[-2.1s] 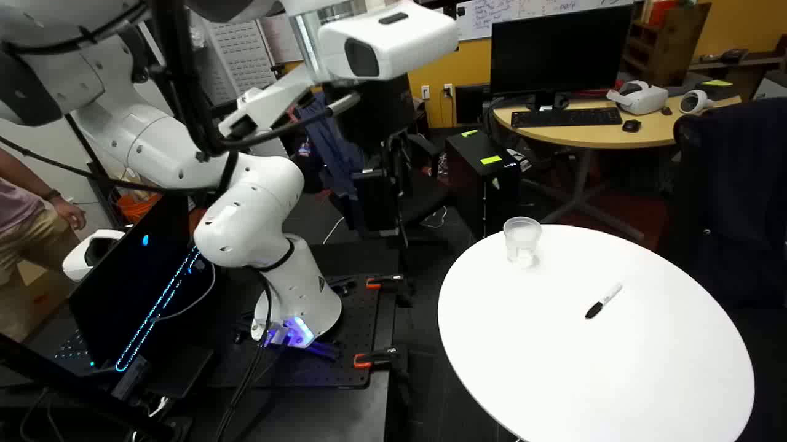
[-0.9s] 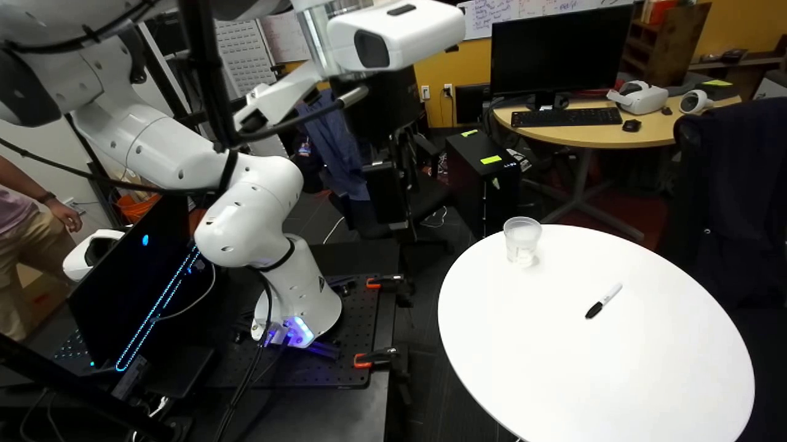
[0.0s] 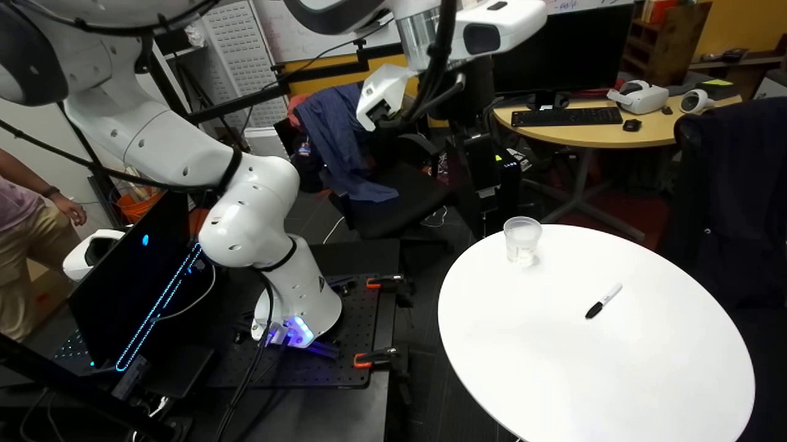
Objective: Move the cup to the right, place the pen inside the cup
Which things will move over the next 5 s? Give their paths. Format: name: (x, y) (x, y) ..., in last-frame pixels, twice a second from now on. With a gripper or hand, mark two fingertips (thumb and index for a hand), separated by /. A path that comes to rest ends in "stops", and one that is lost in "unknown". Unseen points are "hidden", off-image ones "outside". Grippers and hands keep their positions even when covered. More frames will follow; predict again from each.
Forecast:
human hand with wristwatch on the right: (85, 211)/(82, 223) (85, 210)/(82, 222) (87, 203)/(86, 216) (91, 195)/(92, 208) (92, 191)/(93, 204) (92, 191)/(94, 204) (91, 198)/(91, 212) (82, 210)/(79, 224) stops
human hand on the left: outside outside (15, 162)/(24, 174) (33, 162)/(46, 174) (50, 168)/(61, 179) (49, 170)/(58, 182) (28, 165)/(38, 177) outside outside outside outside
gripper: (491, 207)/(475, 175) (496, 195)/(482, 166) (517, 192)/(499, 168) (530, 196)/(511, 173) (533, 202)/(514, 179) (543, 215)/(524, 192) (550, 224)/(530, 201) (551, 224)/(531, 201) (554, 233)/(533, 208) (547, 242)/(526, 217) (548, 244)/(527, 219)

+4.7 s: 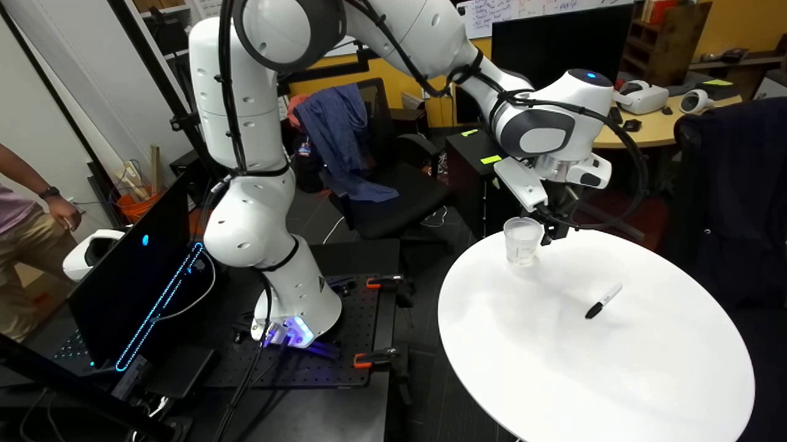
clear plastic cup: (521, 241) (521, 241) (521, 241) (521, 241) (529, 240) (535, 239) (545, 235) (568, 231) (589, 241) (608, 264) (610, 295)
gripper: (545, 243)/(525, 218) (551, 243)/(529, 219) (552, 249)/(531, 225) (551, 254)/(533, 233) (546, 250)/(540, 243) (546, 245)/(545, 244) (557, 240)/(556, 239) (580, 233)/(579, 231) (600, 245)/(599, 243) (612, 274)/(612, 272) (618, 307)/(618, 305)

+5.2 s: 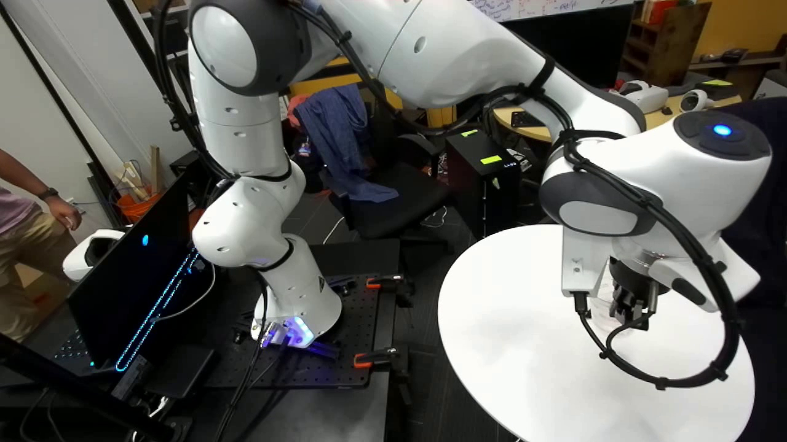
clear plastic cup: (610, 304) (602, 320) (599, 330) (607, 348) (615, 351) stops
gripper: (618, 316)/(618, 314) (602, 329)/(602, 327) (597, 339)/(597, 337) (606, 359)/(606, 357) (611, 373)/(616, 354) (612, 380)/(623, 338) (604, 354)/(615, 310) (596, 326)/(605, 283) (620, 305)/(615, 264) (626, 286)/(608, 251) (621, 266)/(590, 237)

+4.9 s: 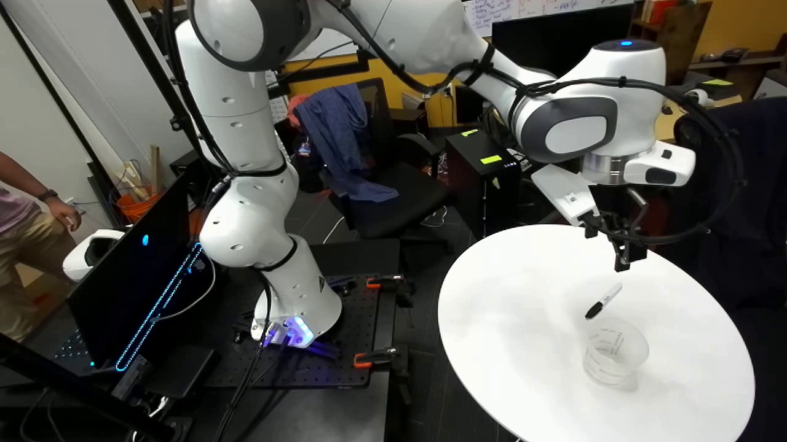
gripper: (623, 269)/(593, 238) (618, 261)/(579, 237) (624, 271)/(581, 250) (623, 276)/(579, 258) (621, 286)/(579, 266) (621, 293)/(580, 272) (623, 300)/(583, 278) (625, 305)/(586, 283) (624, 309)/(590, 290) (615, 305)/(603, 298) (614, 302)/(609, 299)

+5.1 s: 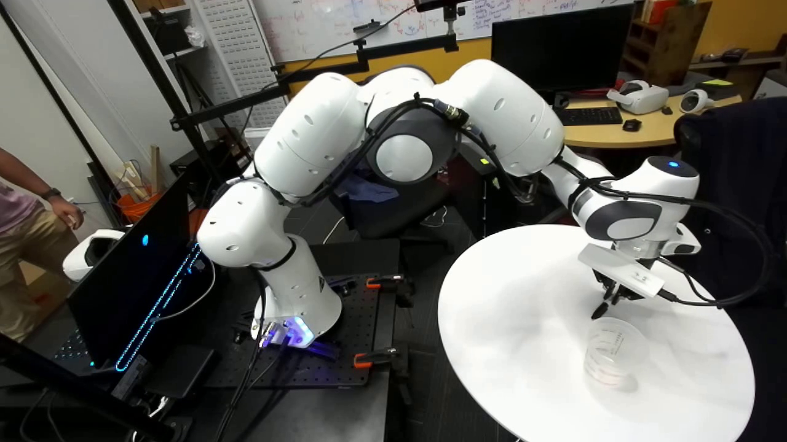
marker pen with black cap: (609, 301) (609, 288) (593, 269) (580, 251) (572, 243) (567, 247) (570, 261) (565, 275) (547, 278) (533, 276) (540, 281)
human hand with wristwatch on the right: (82, 214)/(79, 227) (87, 212)/(84, 225) (94, 202)/(92, 217) (100, 198)/(98, 212) stops
gripper: (615, 302)/(609, 299) (616, 291)/(611, 287) (599, 273)/(595, 269) (585, 254)/(581, 251) (577, 247)/(574, 243) (573, 249)/(571, 246) (575, 264)/(574, 260) (572, 281)/(573, 278) (547, 283)/(548, 280) (532, 281)/(532, 279) (547, 289)/(544, 287)

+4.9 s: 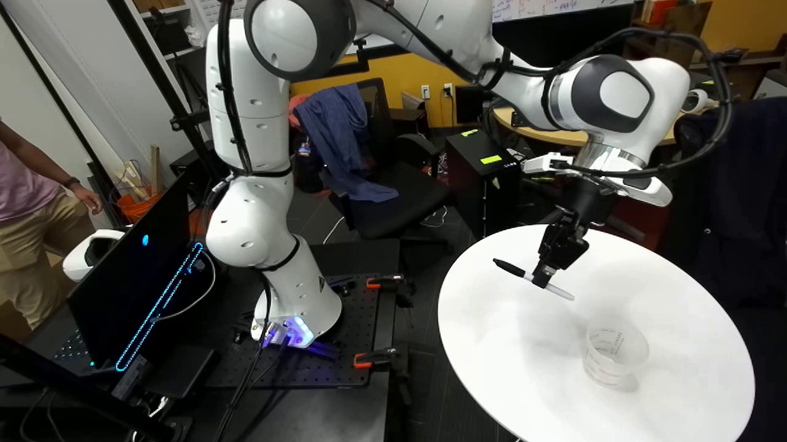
marker pen with black cap: (534, 279) (558, 286) (570, 289) (567, 286) (565, 293) (568, 301) (583, 311) (604, 317) (622, 322) (633, 326) (627, 349)
gripper: (538, 286)/(537, 283) (571, 298)/(566, 295) (579, 295)/(572, 292) (571, 292)/(564, 289) (568, 301)/(560, 297) (570, 311)/(562, 307) (583, 320)/(575, 316) (608, 326)/(599, 322) (628, 332)/(618, 328) (636, 334)/(627, 330) (643, 339)/(625, 332)

